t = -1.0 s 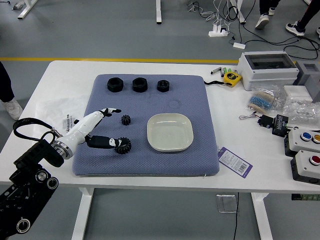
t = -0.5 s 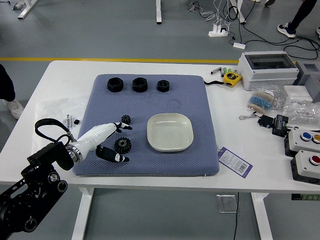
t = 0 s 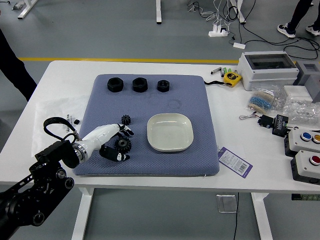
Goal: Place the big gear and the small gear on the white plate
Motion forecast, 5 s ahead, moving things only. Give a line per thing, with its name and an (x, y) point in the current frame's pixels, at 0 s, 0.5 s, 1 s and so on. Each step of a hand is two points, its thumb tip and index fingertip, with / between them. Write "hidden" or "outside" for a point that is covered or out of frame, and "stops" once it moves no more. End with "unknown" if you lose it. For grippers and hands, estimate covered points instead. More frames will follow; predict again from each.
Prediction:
big black gear: (123, 145) (123, 141) (129, 133) (142, 121) (153, 121) (172, 134) (180, 139) stops
white and black robot hand: (130, 157)/(134, 134) (128, 151)/(133, 135) (135, 143)/(139, 129) (147, 131)/(152, 118) (156, 133)/(163, 119) (170, 139)/(179, 120) (175, 133)/(179, 105) (143, 128)/(148, 105) (130, 128)/(136, 111) (127, 127)/(133, 115) (131, 124)/(136, 113)

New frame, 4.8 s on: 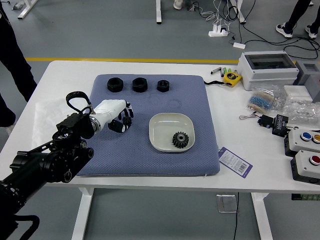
small black gear: (127, 121) (135, 112) (147, 106) (170, 112) (183, 127) stops
white and black robot hand: (128, 127)/(133, 116) (136, 119)/(141, 108) (147, 113)/(152, 102) (167, 117)/(172, 105) (167, 124)/(170, 106) (163, 109)/(161, 87) (119, 88)/(110, 72) (86, 88)/(89, 74) (73, 81)/(87, 80) (70, 80)/(88, 86) (71, 83)/(89, 88)

